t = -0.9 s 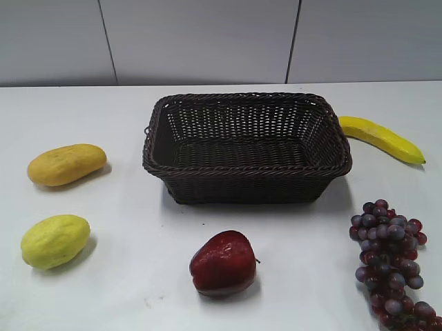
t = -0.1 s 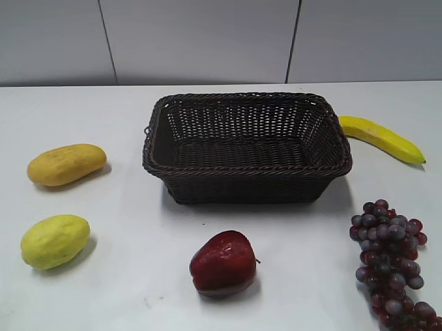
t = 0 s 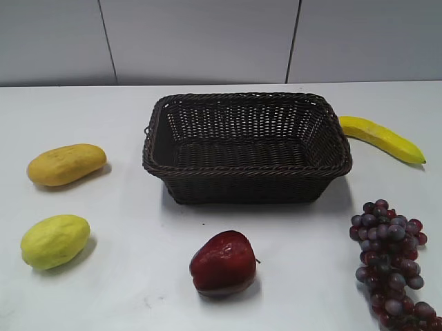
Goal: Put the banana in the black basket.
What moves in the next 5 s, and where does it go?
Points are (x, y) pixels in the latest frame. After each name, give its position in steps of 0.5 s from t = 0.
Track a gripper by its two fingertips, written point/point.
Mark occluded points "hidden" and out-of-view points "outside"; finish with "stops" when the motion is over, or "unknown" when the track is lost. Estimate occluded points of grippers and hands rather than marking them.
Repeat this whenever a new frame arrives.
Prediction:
yellow banana: (379, 137) (379, 137) (379, 137) (379, 137) (381, 130) (388, 102) (395, 75) (357, 87) (297, 116) (261, 136) (257, 144)
robot's right gripper: outside outside (414, 70)/(439, 51) (370, 116)/(388, 98) (359, 130)/(376, 112) (357, 134)/(370, 120) (382, 88)/(395, 77) (314, 57)/(321, 39) (254, 108)/(256, 91) (250, 138)/(252, 113) (263, 99)/(274, 65)

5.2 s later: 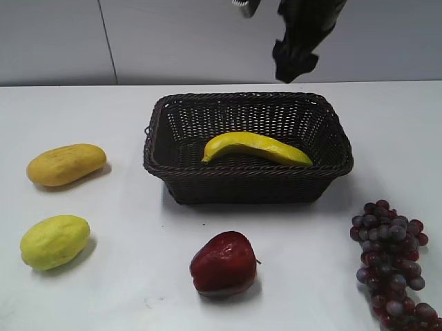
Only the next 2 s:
robot's right gripper: (284, 63)/(301, 30) (409, 59)/outside outside outside outside

